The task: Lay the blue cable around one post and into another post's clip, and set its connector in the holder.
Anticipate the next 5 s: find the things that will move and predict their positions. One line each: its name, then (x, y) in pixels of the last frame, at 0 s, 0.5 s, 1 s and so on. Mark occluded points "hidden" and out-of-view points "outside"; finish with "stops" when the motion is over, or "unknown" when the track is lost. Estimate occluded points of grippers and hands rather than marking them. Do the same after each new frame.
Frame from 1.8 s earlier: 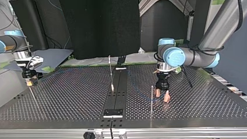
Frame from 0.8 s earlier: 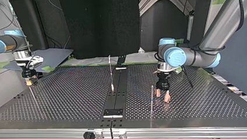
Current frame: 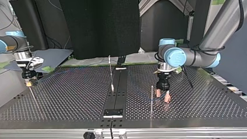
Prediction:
robot's left gripper: (162, 94) (162, 94) (163, 94) (163, 94) (163, 94) (165, 93) (161, 92) (165, 90) (165, 87) (170, 77) (181, 80)

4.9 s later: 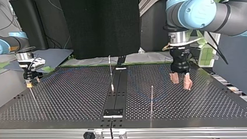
robot's left gripper: (180, 79) (175, 78) (172, 72) (171, 64) (172, 57) (172, 56) (171, 56) (163, 51) (148, 44) (147, 36) (149, 30)

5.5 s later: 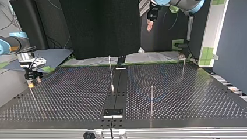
robot's left gripper: (150, 23) (150, 24) (149, 29) (149, 34) (149, 38) (149, 42) (149, 45) stops
robot's right gripper: (34, 83) (35, 83) (36, 83) (38, 83) (39, 83) (41, 82) (42, 80) (42, 79) (42, 79) (41, 77) (53, 74)

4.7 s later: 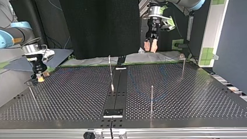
robot's left gripper: (150, 46) (152, 44) (151, 43) (150, 39) (150, 39) stops
robot's right gripper: (43, 77) (59, 71) (73, 62) (83, 57) (94, 51) (107, 44) (117, 37) (121, 32) (120, 34) stops

